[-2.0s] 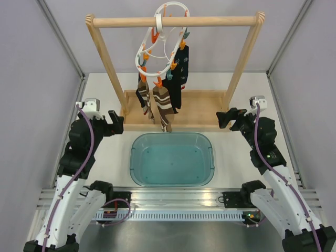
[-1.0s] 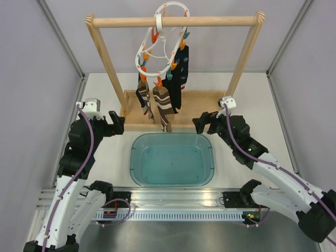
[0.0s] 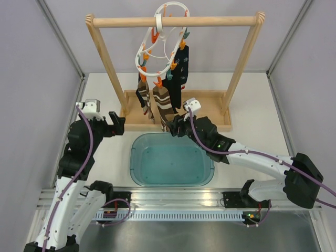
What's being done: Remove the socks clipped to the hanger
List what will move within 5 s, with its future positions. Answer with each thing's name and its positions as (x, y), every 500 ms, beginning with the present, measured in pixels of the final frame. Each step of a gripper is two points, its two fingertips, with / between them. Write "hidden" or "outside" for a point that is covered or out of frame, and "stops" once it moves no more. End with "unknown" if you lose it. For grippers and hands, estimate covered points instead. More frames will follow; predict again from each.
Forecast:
brown striped sock: (164, 107) (162, 107) (162, 107) (163, 108) (163, 109) (163, 109) (163, 109) (162, 109) (161, 110) (161, 111) (160, 119)
robot's left gripper: (105, 118)/(124, 118) (106, 118)/(125, 118) (107, 118)/(125, 119) (113, 116)/(131, 119) (126, 101)/(144, 106) (146, 95)/(165, 100) (148, 87)/(168, 89) (148, 82)/(166, 82) (151, 81)/(165, 80) (157, 79)/(164, 79) (158, 79)/(163, 78)
robot's right gripper: (166, 122)/(175, 118) (162, 121)/(168, 118) (161, 120)/(164, 118) (161, 118)/(161, 118) (157, 116)/(157, 116) (157, 116)/(157, 116) (157, 116)/(157, 116) (154, 119)/(154, 119) (153, 121)/(153, 121) stops

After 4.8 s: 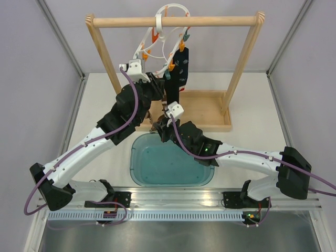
brown striped sock: (161, 115) (160, 127) (163, 128) (171, 133) (175, 150) (174, 158) stops
robot's left gripper: (158, 79)/(163, 78) (151, 80)/(170, 77) (149, 87)/(169, 87) (134, 96)/(154, 99) (120, 107)/(141, 111) (114, 111)/(136, 114) (115, 112)/(137, 115) (115, 112)/(137, 116) (116, 112)/(137, 116) stops
robot's right gripper: (154, 124)/(154, 124) (154, 123)/(154, 123) (159, 122)/(159, 122) (169, 125)/(169, 125) (168, 141)/(168, 141) (170, 153)/(170, 153) (161, 161)/(178, 152) (165, 154)/(182, 146) (164, 146)/(180, 139) (144, 130)/(160, 121) (138, 123)/(153, 115)

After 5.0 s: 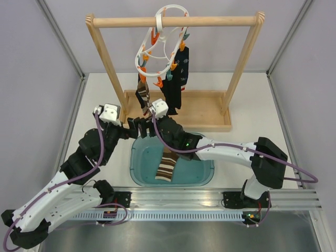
brown striped sock: (146, 99) (145, 99) (144, 98) (143, 98) (141, 104) (140, 110) (139, 113) (139, 116) (134, 113) (133, 108) (133, 109)
navy sock with red toe: (141, 94) (140, 94) (139, 94) (140, 92) (141, 91) (144, 93) (144, 93) (144, 94) (145, 96) (149, 95) (145, 95)
robot's left gripper: (118, 112)/(139, 117) (119, 112)/(140, 118) (121, 113)/(142, 118) (119, 99)/(142, 102) (109, 78)/(133, 77) (106, 74)/(130, 74) (115, 74)/(136, 81) (124, 73)/(143, 80) (124, 70)/(143, 74) (134, 71)/(154, 76) (139, 72)/(160, 79)
robot's right gripper: (138, 122)/(152, 114) (144, 115)/(149, 113) (148, 112)/(148, 112) (147, 112)/(147, 112) (139, 116)/(139, 116) (135, 121)/(135, 121) (135, 123)/(135, 123) (133, 127)/(133, 127) (127, 127)/(127, 127) stops

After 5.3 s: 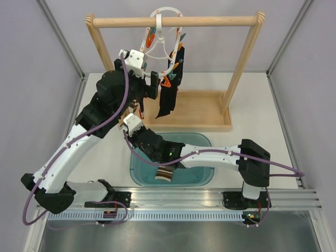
brown striped sock: (133, 109) (133, 109) (132, 110) (132, 110) (132, 111) (134, 117) (136, 124) (138, 137) (153, 138) (169, 140) (172, 148)
navy sock with red toe: (143, 95) (142, 91) (142, 89) (143, 91) (147, 89) (146, 90) (147, 89) (145, 90) (143, 91) (141, 89) (142, 88)
white clip hanger: (161, 44) (158, 41) (153, 37) (152, 36) (154, 36) (154, 38) (154, 40) (154, 40) (152, 41) stops
robot's left gripper: (137, 72)/(159, 79) (137, 70)/(157, 77) (133, 71)/(151, 76) (136, 70)/(146, 73) (140, 70)/(143, 71) (142, 70)/(145, 71) (141, 67)/(144, 68) (137, 69)/(150, 72) (128, 75)/(150, 81) (113, 103)/(135, 108) (111, 110)/(133, 115)
robot's right gripper: (128, 127)/(128, 127) (128, 127)/(128, 127) (129, 128)/(129, 128) (128, 129)/(128, 129) (129, 130)/(129, 130) (132, 129)/(132, 129) (136, 132)/(136, 132) (142, 132)/(142, 132) (157, 131)/(157, 131) (178, 127)/(178, 127) (173, 147)/(173, 147)

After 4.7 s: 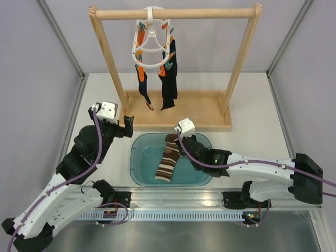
brown striped sock: (174, 143) (170, 152) (167, 154) stops
navy sock with red toe: (143, 88) (140, 89) (142, 88) (140, 89) (142, 89) (140, 89) (141, 89) (138, 89) (142, 89) (145, 91) (153, 96)
robot's left gripper: (111, 111)/(133, 116) (112, 110)/(134, 115) (111, 110)/(133, 115) (113, 111)/(134, 116) (113, 111)/(134, 116) (112, 111)/(133, 115) (109, 111)/(131, 115) (112, 111)/(133, 116) (112, 111)/(133, 116) (114, 109)/(135, 114) (125, 95)/(144, 102)
robot's right gripper: (179, 138)/(179, 138) (169, 153)/(169, 152) (161, 154)/(178, 144) (163, 142)/(180, 133) (136, 123)/(152, 113) (132, 114)/(148, 104) (129, 106)/(145, 97) (136, 100)/(140, 98) (145, 101)/(145, 101) (156, 102)/(156, 102) (162, 108)/(162, 108)

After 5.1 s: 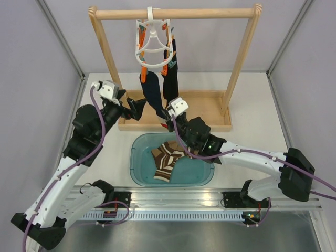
navy sock with red toe: (154, 97) (157, 98) (160, 99) (160, 99) (160, 100) (160, 100) (161, 99) (160, 99) (160, 100) (159, 101) (176, 124)
robot's left gripper: (126, 90)/(145, 98) (133, 76)/(148, 85) (136, 68)/(147, 75) (141, 67)/(149, 73) (143, 66)/(151, 70) (144, 63)/(151, 66) (151, 60)/(158, 62) (155, 62)/(163, 65) (158, 63)/(160, 64) (158, 63)/(160, 64) (150, 68)/(161, 72)
robot's right gripper: (162, 109)/(162, 109) (167, 110)/(167, 110) (169, 111)/(169, 111) (170, 111)/(170, 111) (170, 112)/(170, 112) (170, 113)/(170, 113) (169, 113)/(169, 113) (169, 114)/(169, 114) (169, 114)/(169, 114) (169, 115)/(169, 115) (181, 120)/(181, 120)

